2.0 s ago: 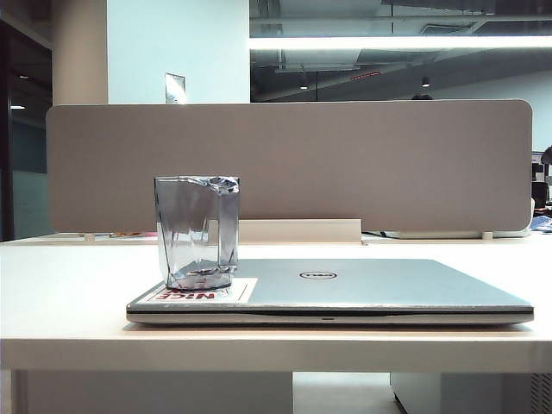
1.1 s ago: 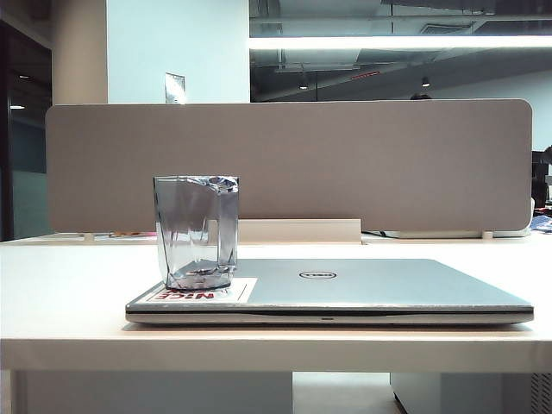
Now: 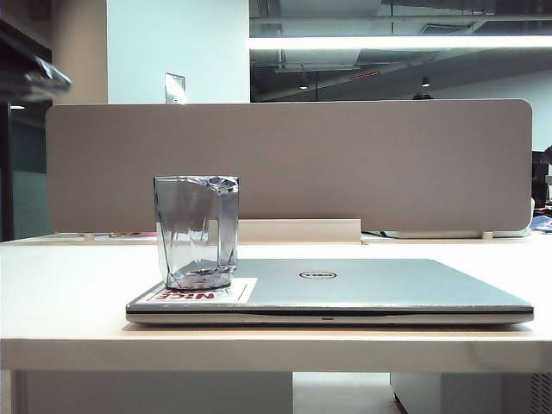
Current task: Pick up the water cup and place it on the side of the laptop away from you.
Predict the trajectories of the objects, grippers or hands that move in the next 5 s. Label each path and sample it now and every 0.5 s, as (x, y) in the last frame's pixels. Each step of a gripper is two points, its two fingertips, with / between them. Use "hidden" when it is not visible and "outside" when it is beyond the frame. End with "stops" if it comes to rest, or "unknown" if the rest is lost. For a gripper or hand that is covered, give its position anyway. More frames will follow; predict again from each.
clear cup with handle: (197, 233) (197, 233) (197, 233) (197, 233) (197, 233) (197, 233) (197, 233) (199, 233) (217, 210) (238, 183) (277, 121)
robot's left gripper: (60, 84)/(61, 83) (168, 178)/(169, 177) (214, 235)/(233, 236) (216, 238)/(234, 239) (217, 222)/(233, 223) (219, 216)/(232, 217) (222, 213)/(234, 213) (233, 225)/(245, 225) (240, 216)/(243, 216) (280, 154)/(282, 154) (316, 86)/(318, 86)

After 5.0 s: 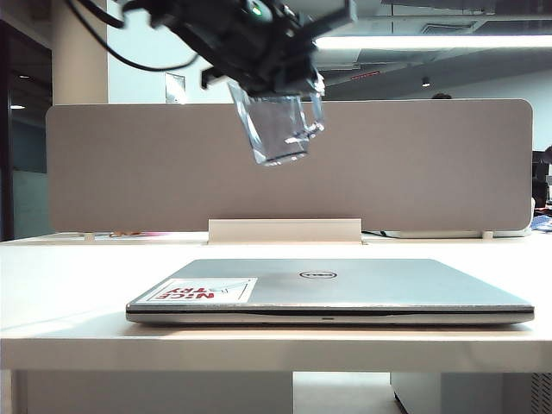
clear cup with handle: (276, 120) (303, 159) (297, 195) (281, 216) (287, 229) (292, 231) (293, 233) (295, 236) stops
robot's left gripper: (314, 85)/(316, 85) (338, 134)/(340, 134) (335, 179)/(337, 179) (307, 195)/(308, 195) (316, 209)/(317, 209) (324, 212)/(326, 211) (323, 214)/(327, 214) (327, 219)/(332, 218) (324, 226)/(337, 224) (326, 235)/(339, 234) (330, 230)/(332, 230)

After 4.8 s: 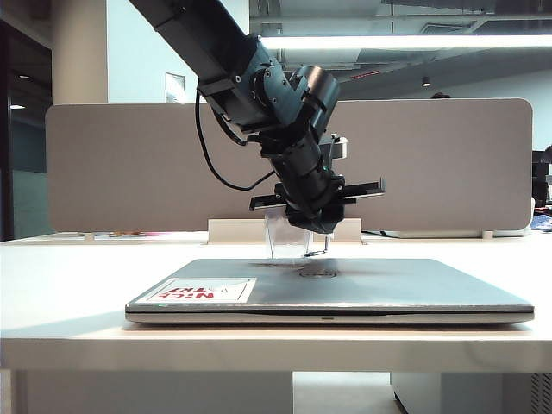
robot's left gripper: (330, 231)/(331, 231) (335, 219)/(336, 219) (338, 224)/(339, 224) (333, 219)/(334, 219) (359, 208)/(360, 208) (301, 76)/(302, 76) (198, 76)/(199, 76) (121, 141)/(122, 141) (78, 138)/(79, 138) outside outside

